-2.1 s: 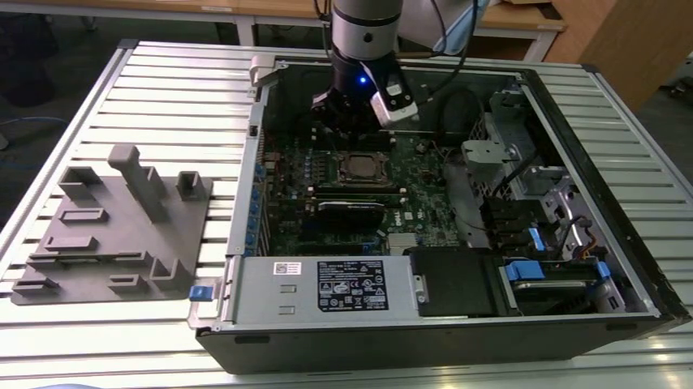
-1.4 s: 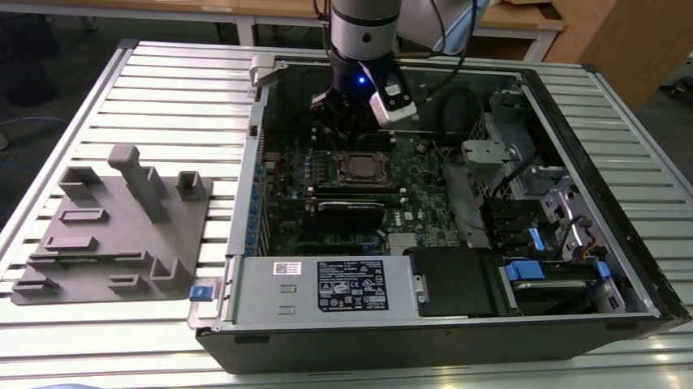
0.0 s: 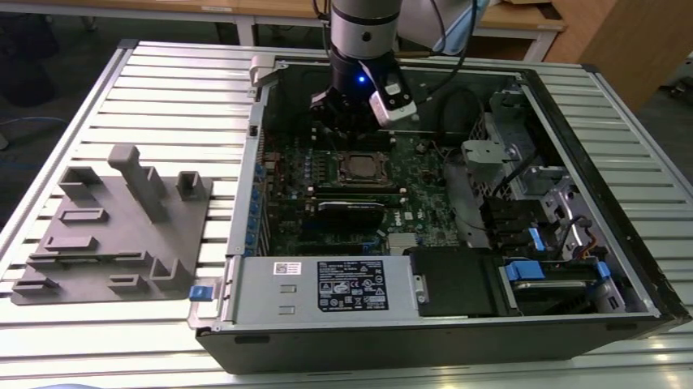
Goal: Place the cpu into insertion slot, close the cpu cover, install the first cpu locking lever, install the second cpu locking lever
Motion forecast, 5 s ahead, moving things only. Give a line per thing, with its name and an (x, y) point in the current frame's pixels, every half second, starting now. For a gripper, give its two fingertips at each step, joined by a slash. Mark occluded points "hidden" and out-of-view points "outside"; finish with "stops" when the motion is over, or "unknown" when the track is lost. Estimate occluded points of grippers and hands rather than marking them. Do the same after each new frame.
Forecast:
gripper: (353, 155)/(353, 155) (353, 155)/(353, 155) (354, 153)/(353, 153) (354, 152)/(353, 152) (350, 153)/(350, 153) (343, 153)/(343, 153) (339, 153)/(338, 153) (339, 152)/(338, 152) (339, 151)/(338, 151) (334, 151)/(334, 151) (325, 152)/(324, 152)

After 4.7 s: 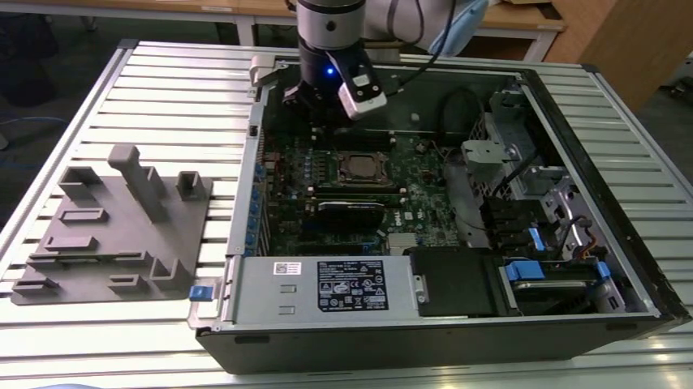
gripper: (330, 152)/(330, 152) (324, 151)/(323, 151) (324, 146)/(323, 146) (323, 145)/(323, 145) (323, 143)/(323, 143) (319, 143)/(319, 143) (318, 140)/(317, 140) stops

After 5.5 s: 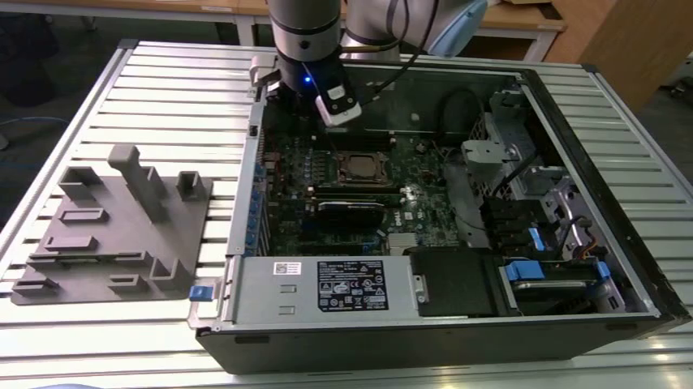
thin metal cpu locking lever: (329, 138) (329, 138) (329, 138) (329, 138) (334, 138) (339, 138) (345, 138) (354, 142) stops
gripper: (317, 136)/(317, 136) (317, 135)/(317, 135) (318, 134)/(318, 134) (323, 134)/(323, 134) (331, 134)/(330, 134) (337, 134)/(336, 134) (342, 134)/(342, 134) (343, 134)/(342, 134) (343, 135)/(343, 135) (347, 137)/(346, 137) (349, 138)/(349, 138)

